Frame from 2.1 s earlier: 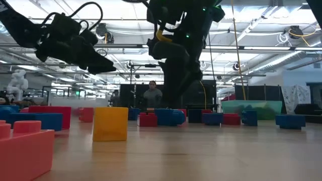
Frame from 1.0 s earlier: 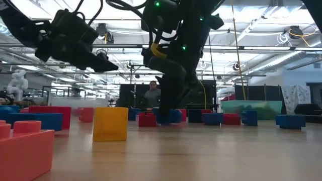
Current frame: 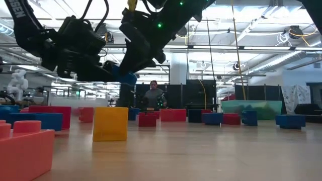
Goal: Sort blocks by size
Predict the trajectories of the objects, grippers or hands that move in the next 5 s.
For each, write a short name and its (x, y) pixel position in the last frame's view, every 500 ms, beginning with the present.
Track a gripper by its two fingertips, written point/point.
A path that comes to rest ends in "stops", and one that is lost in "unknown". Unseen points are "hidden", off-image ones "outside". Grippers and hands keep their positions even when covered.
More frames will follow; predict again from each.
blue block with rounded end: (121, 75) (119, 72) (123, 72) (124, 74) (119, 78) (106, 82) (93, 86) (83, 96) (78, 106) (77, 109) (77, 109)
robot's left gripper: (127, 81)/(116, 80) (128, 79)/(118, 79) (128, 78)/(122, 77) (130, 81)/(127, 81) (129, 78)/(127, 78) (115, 78)/(117, 78) (92, 86)/(97, 86) (82, 94)/(91, 94) (87, 91)/(96, 92) (95, 86)/(103, 86) (95, 86)/(103, 86)
robot's right gripper: (120, 73)/(125, 74) (117, 70)/(122, 71) (113, 67)/(122, 69) (142, 63)/(150, 62) (156, 86)/(163, 85) (166, 76)/(172, 80) (165, 75)/(172, 79) (164, 74)/(171, 78) (171, 82)/(179, 86) (161, 103)/(170, 104) (159, 114)/(169, 114)

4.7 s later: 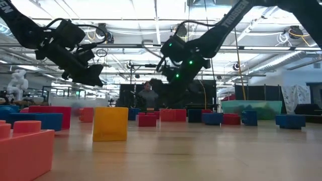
yellow studded block: hidden hidden (138, 100) (126, 88) (118, 81) (116, 78) (114, 77) (101, 81) (91, 94) (94, 104) (94, 104)
robot's left gripper: (95, 86)/(103, 86) (96, 86)/(104, 86) (114, 80)/(116, 78) (119, 76)/(117, 75) (119, 76)/(114, 77) (119, 75)/(115, 76) (120, 74)/(119, 75) (93, 80)/(98, 82) (84, 86)/(93, 87) (94, 88)/(102, 88) (87, 77)/(93, 73)
robot's right gripper: (158, 106)/(167, 107) (161, 115)/(168, 115) (138, 100)/(142, 101) (126, 88)/(129, 87) (117, 79)/(120, 79) (115, 77)/(118, 77) (125, 86)/(131, 85) (135, 95)/(143, 95) (130, 92)/(139, 93) (118, 81)/(125, 85) (104, 67)/(111, 72)

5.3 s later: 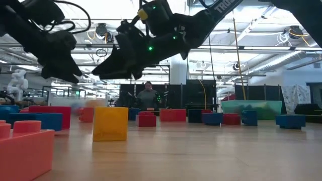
yellow block: (110, 124) (110, 124) (110, 124) (116, 128) (122, 133) (124, 135) (129, 132) (137, 126) (129, 111) (114, 88) (106, 73)
robot's left gripper: (78, 84)/(81, 77) (80, 67)/(74, 58) (83, 66)/(68, 58) (86, 89)/(71, 85) (84, 98)/(69, 95) (85, 97)/(68, 96) (84, 98)/(67, 97) (84, 98)/(68, 97) (93, 91)/(78, 93) (106, 74)/(90, 73) (108, 75)/(94, 73)
robot's right gripper: (93, 71)/(100, 75) (80, 77)/(91, 82) (83, 85)/(103, 102) (111, 72)/(139, 88) (118, 35)/(165, 71) (128, 85)/(184, 114) (106, 121)/(162, 148) (130, 129)/(153, 138) (121, 98)/(134, 102) (105, 78)/(114, 80) (100, 75)/(108, 76)

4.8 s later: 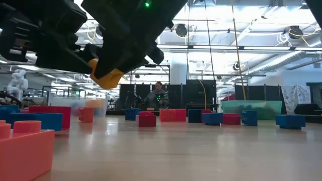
yellow block: (106, 73) (107, 72) (122, 83) (104, 87) (87, 90) (84, 110) (84, 110) (84, 110) (84, 110) hidden hidden
robot's left gripper: (108, 74)/(91, 72) (107, 75)/(98, 74) (122, 84)/(121, 84) (114, 89)/(117, 89) (84, 89)/(89, 90) (75, 90)/(85, 91) (88, 88)/(94, 86) (76, 83)/(82, 82) (77, 82)/(83, 81) (77, 82)/(83, 81) (79, 80)/(85, 79)
robot's right gripper: (101, 75)/(109, 77) (100, 75)/(109, 76) (157, 102)/(173, 99) (151, 109)/(162, 105) (121, 97)/(130, 98) (97, 77)/(106, 81) (73, 70)/(81, 76) (50, 75)/(64, 82) (7, 85)/(42, 93) outside/(33, 107) (4, 105)/(37, 108)

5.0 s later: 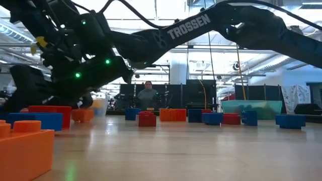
small orange block: (82, 115) (91, 117) stops
small blue block: (7, 115) (8, 114) (21, 96) (38, 84) (63, 82) (88, 79) (115, 89) (144, 106) (156, 113) stops
robot's left gripper: (79, 80)/(85, 79) (82, 79)/(88, 78) (81, 79)/(87, 78) (81, 75)/(87, 74) (78, 60)/(85, 58) (81, 57)/(88, 54) (83, 56)/(90, 52) (88, 58)/(91, 53) (99, 73)/(102, 71) (106, 72)/(107, 71) (115, 79)/(116, 79)
robot's right gripper: (4, 105)/(37, 108) (7, 112)/(30, 113) (16, 109)/(24, 110) (54, 82)/(59, 83) (88, 83)/(92, 83) (99, 79)/(102, 80) (98, 76)/(106, 80) (101, 86)/(110, 90) (142, 89)/(147, 89) (163, 98)/(166, 98) (166, 112)/(169, 111)

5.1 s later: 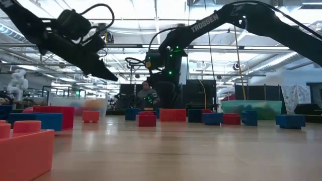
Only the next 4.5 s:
small blue block: (158, 114) (157, 113) (151, 102) (139, 88) (131, 84) (127, 85) (108, 89) (90, 93) hidden hidden
robot's left gripper: (117, 81)/(118, 81) (126, 87)/(128, 88) (128, 91)/(129, 91) (130, 90)/(131, 89) (133, 86)/(133, 86) (131, 87)/(132, 86) (97, 84)/(103, 85) (88, 93)/(96, 94) (90, 94)/(99, 94) (80, 84)/(86, 80)
robot's right gripper: (166, 113)/(169, 112) (164, 112)/(165, 112) (151, 98)/(152, 98) (141, 87)/(142, 87) (132, 82)/(133, 82) (133, 83)/(136, 83) (142, 83)/(146, 84) (137, 81)/(140, 84) (130, 77)/(133, 80) (118, 70)/(120, 74)

